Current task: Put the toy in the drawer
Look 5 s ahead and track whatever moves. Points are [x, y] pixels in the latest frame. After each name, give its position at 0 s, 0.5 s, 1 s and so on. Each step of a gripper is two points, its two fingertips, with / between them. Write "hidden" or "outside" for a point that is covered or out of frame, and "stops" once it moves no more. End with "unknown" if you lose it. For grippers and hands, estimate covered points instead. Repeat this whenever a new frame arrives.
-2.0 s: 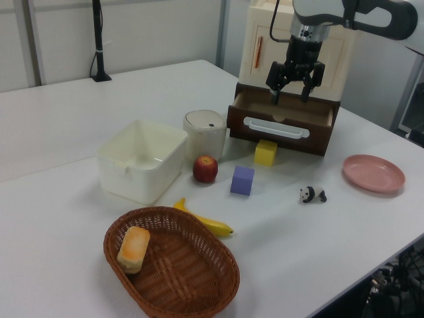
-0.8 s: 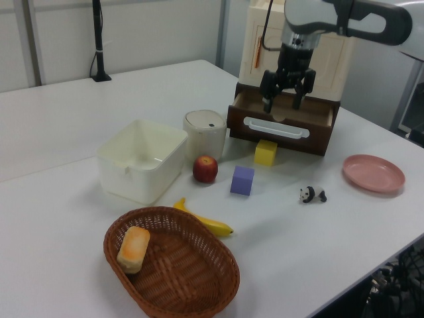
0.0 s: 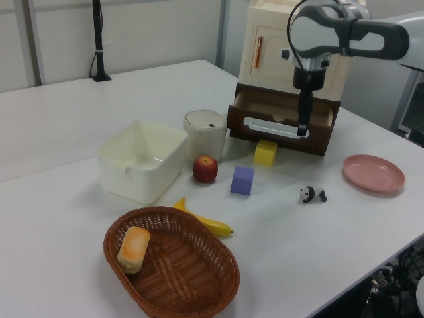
toy panda: [313, 194] [313, 194] [313, 194] [313, 194] [313, 194] [313, 194] [313, 194] [313, 194] [312, 194] [310, 188] [296, 171]
gripper: [303, 122]/[302, 135] [300, 143]/[302, 159] [308, 154]/[311, 170] [309, 159]/[312, 175] [313, 167]/[316, 182] [312, 172]/[315, 187] [313, 179]/[317, 195] [315, 183]/[319, 197] [316, 189]/[318, 194] [315, 186]/[316, 192] [299, 165]/[300, 171]

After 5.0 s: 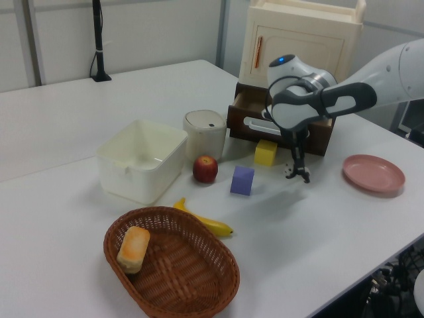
toy panda: [297, 172] [275, 155] [279, 123] [290, 110] [302, 97] [313, 98] [307, 109] [305, 118] stops
gripper: [300, 166]/[301, 172] [277, 149]/[276, 155] [286, 120]/[283, 126] [296, 107]/[292, 111] [309, 97]/[304, 101] [321, 97]/[316, 101] [315, 108]/[309, 111] [318, 104]/[306, 112] [302, 96]/[283, 104] [275, 97]/[249, 102] [286, 99]/[258, 103]

